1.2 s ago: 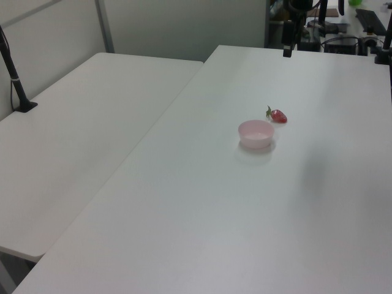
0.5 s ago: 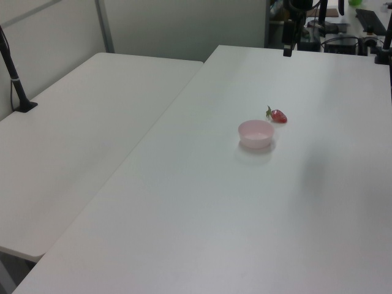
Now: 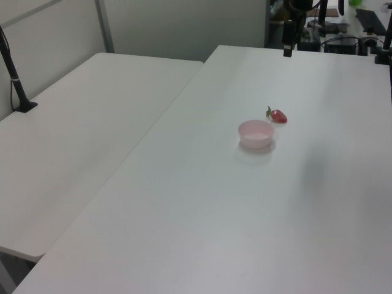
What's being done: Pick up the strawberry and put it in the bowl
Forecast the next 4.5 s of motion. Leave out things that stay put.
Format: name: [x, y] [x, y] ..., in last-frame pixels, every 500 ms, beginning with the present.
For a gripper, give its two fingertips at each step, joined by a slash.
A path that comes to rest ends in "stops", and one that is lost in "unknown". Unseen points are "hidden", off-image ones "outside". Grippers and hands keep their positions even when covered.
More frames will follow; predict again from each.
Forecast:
red strawberry: [277, 116] [277, 116] [277, 116] [277, 116] [277, 116] [276, 117] [269, 108] [258, 103] [257, 129] [258, 134]
gripper: [296, 44]/[288, 56] [301, 42]/[295, 54] [300, 65]/[287, 74] [292, 96]/[280, 106] [284, 108]/[273, 117] [277, 116]/[271, 120] [272, 103]/[267, 107] [258, 106]/[252, 109] [259, 122]/[251, 127] [269, 90]/[253, 97]

